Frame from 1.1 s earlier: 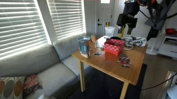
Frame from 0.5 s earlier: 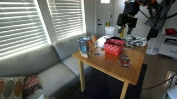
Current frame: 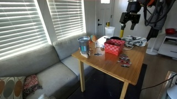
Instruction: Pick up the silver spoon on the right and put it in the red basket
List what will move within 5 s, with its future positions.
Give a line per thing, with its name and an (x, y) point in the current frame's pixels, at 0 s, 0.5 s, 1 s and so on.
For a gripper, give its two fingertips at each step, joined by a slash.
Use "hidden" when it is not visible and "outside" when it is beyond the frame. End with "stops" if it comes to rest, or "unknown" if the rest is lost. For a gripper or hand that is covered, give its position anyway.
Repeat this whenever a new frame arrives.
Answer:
gripper: (131, 30)/(123, 30) (139, 27)/(130, 29) (139, 28)/(131, 30) (135, 33)/(127, 35) (130, 38)/(123, 40) (128, 43)/(123, 44) (128, 45)/(124, 46) (128, 46)/(125, 47) (128, 46)/(125, 47) (126, 45)/(124, 46) (125, 45)/(124, 45)

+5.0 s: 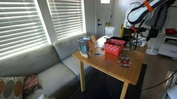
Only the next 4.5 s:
silver spoon: (126, 45) (127, 43) (129, 39) (127, 37) (125, 35) (122, 38) (120, 40) (118, 43) (117, 44) (116, 44)
gripper: (125, 45)/(124, 45) (128, 46)/(127, 46) (131, 41)/(130, 41) (132, 38)/(131, 38) (128, 38)/(128, 38) (126, 39)/(125, 40) (124, 41)/(123, 42) (124, 41)/(122, 42) (128, 34)/(121, 36) (144, 21)/(138, 25)

